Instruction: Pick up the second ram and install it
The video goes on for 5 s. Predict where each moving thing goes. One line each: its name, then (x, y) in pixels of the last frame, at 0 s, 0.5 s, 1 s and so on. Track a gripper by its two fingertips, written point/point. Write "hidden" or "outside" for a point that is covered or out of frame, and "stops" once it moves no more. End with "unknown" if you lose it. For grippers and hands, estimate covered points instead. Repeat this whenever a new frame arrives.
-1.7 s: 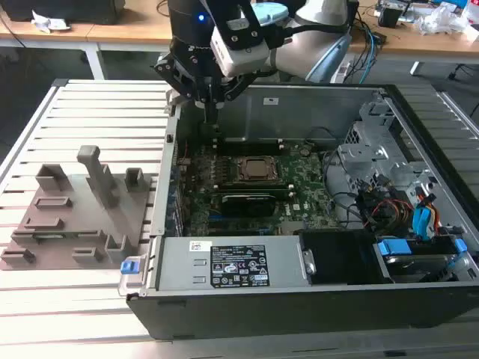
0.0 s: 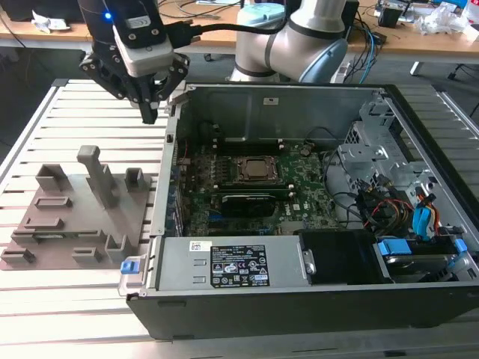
gripper: (148, 132)/(147, 132) (135, 132)/(134, 132) (123, 133)/(123, 133) (109, 133)/(109, 133) (100, 134)/(100, 134) (91, 134)/(91, 134) (80, 134)/(80, 134) (66, 135)/(65, 135) (55, 135)/(54, 135) (46, 136)/(45, 136) (35, 136)/(35, 136)

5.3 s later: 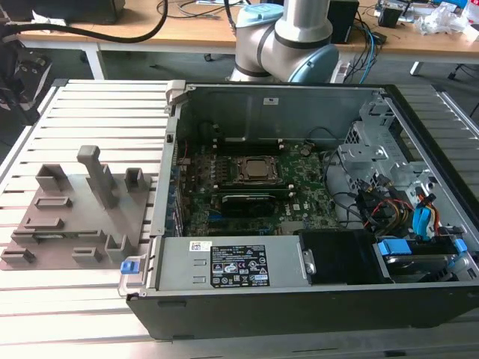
gripper: (28, 136)/(28, 136) (17, 137)/(17, 137) (9, 137)/(9, 137) (7, 137)/(7, 137) (10, 137)/(10, 137) (26, 140)/(26, 140) stops

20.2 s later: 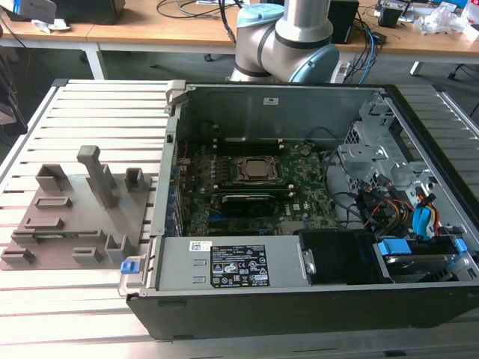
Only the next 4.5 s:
gripper: (20, 146)/(20, 147) (20, 147)/(20, 147) (21, 147)/(21, 147) (22, 147)/(21, 147) (22, 148)/(22, 148) (22, 148)/(22, 148) (25, 145)/(20, 152) (26, 142)/(18, 155) (28, 146)/(20, 159) (29, 148)/(21, 162)

